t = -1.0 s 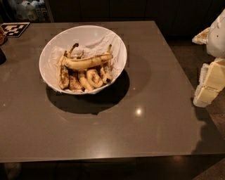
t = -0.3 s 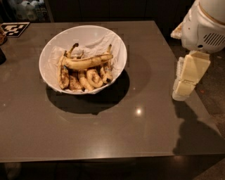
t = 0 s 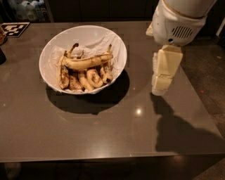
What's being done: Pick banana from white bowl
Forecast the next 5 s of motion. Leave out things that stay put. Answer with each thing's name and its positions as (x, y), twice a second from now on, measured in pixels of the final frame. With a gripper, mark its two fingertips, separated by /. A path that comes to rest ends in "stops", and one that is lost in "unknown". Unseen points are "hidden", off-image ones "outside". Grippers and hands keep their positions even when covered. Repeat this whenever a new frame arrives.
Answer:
robot gripper: (158, 93)/(147, 34) (151, 90)/(142, 32) (132, 79)/(125, 27) (117, 71)/(113, 24) (113, 70)/(110, 24) (105, 71)/(103, 27) (98, 72)/(98, 31) (97, 76)/(96, 38) (95, 79)/(96, 45) (95, 78)/(96, 52) (94, 77)/(95, 61)

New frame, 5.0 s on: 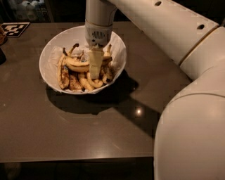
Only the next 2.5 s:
yellow banana with blue sticker: (87, 65) (86, 63) (83, 59) (83, 51) (87, 50) (90, 52)
robot gripper: (94, 77)/(95, 61) (94, 74)/(95, 62) (94, 65)/(95, 54) (98, 59)/(96, 48) (103, 59)/(99, 47) (107, 62)/(103, 48)

